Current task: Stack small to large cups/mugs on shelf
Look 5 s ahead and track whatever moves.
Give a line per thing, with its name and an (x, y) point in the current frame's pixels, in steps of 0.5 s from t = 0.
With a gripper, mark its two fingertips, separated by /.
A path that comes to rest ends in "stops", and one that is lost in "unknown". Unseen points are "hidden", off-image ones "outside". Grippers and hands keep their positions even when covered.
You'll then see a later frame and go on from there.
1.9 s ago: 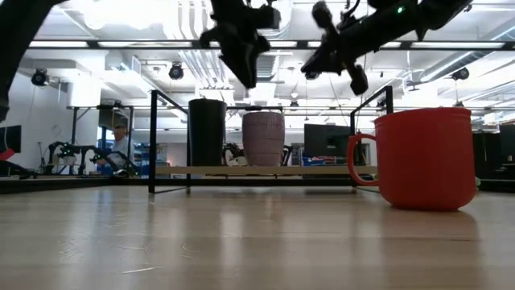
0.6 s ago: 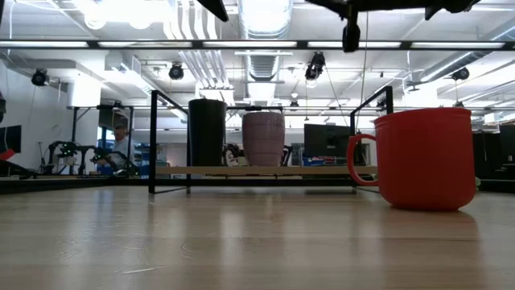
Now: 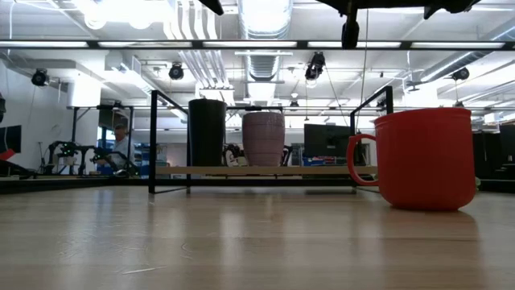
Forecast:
robot's right gripper: outside outside outside (306, 20)/(306, 20) outside/(306, 7) outside/(306, 11) outside/(306, 10) outside outside outside outside

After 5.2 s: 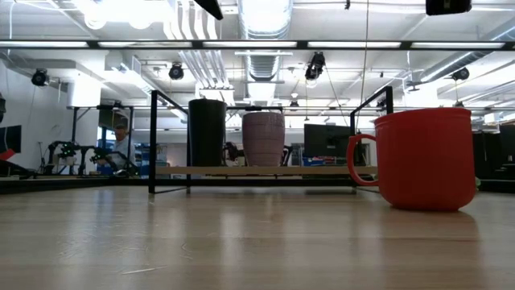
red mug: (419, 159) (419, 159) (419, 159) (419, 159) (419, 159) (419, 159) (419, 159) (383, 147) (343, 126) (326, 118) (327, 126)
robot's right gripper: outside (439, 23)/(440, 40) (409, 86)/(400, 96) (406, 117)/(398, 124) (393, 118)/(385, 125) (391, 126)/(383, 132) (400, 139)/(394, 143) (387, 139)/(387, 139) (349, 112)/(349, 112) (335, 106)/(335, 106) (337, 112)/(338, 112)

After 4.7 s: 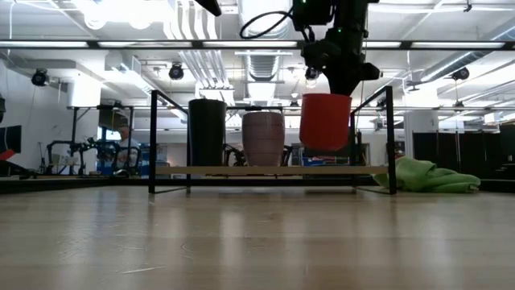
red mug: (325, 122) (328, 128) (332, 139) (332, 139) (334, 141) (331, 141) (328, 141) (326, 140) (325, 139) (324, 139) (319, 139)
robot's right gripper: (336, 110)/(336, 110) (338, 113)/(338, 113) (340, 124)/(340, 124) (341, 125)/(341, 125) (342, 129)/(342, 129) (339, 130)/(339, 130) (338, 131)/(338, 131) (334, 132)/(335, 132) (334, 131)/(334, 132) (331, 129)/(332, 129) (324, 127)/(324, 127)

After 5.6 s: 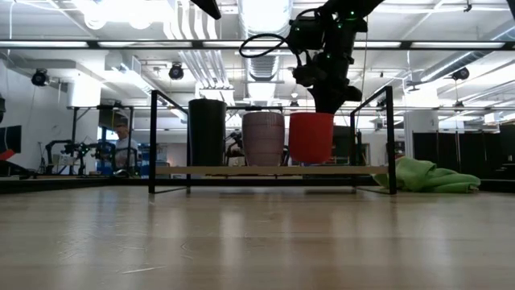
red mug: (311, 138) (330, 140) (328, 141) stops
robot's left gripper: (220, 14)/(219, 14) (220, 14)/(219, 14) (220, 14)/(219, 14) (220, 14)/(219, 14) (220, 14)/(219, 14) (220, 14)/(219, 14) (220, 14)/(219, 14) (220, 14)/(219, 14) (216, 16)/(216, 16) (179, 15)/(179, 14) outside
robot's right gripper: (319, 126)/(320, 126) (338, 129)/(338, 129) (336, 129)/(336, 129) (335, 129)/(335, 129) (332, 128)/(336, 129) (331, 128)/(335, 129) (329, 128)/(332, 128) (334, 112)/(337, 113) (306, 40)/(309, 45) (344, 14)/(346, 19) outside

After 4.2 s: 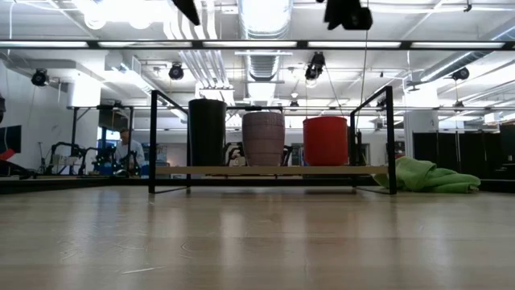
robot's left gripper: (201, 21)/(200, 21) (162, 5)/(162, 3) outside outside outside (118, 10)/(115, 5) (128, 55)/(125, 51) (114, 38)/(109, 34) (116, 44)/(111, 41) (123, 56)/(118, 53) (124, 61)/(120, 58)
robot's right gripper: (325, 25)/(328, 30) outside/(360, 3) outside outside outside outside (413, 2)/(407, 10) (413, 20)/(407, 27) (415, 24)/(409, 31) (415, 24)/(409, 31) (412, 34)/(406, 41)

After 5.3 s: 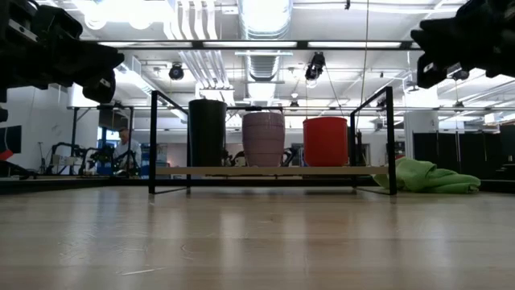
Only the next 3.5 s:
robot's right gripper: (418, 28)/(411, 34) (425, 28)/(417, 35) (425, 27)/(417, 36) (425, 27)/(417, 36) (424, 60)/(417, 68) stops

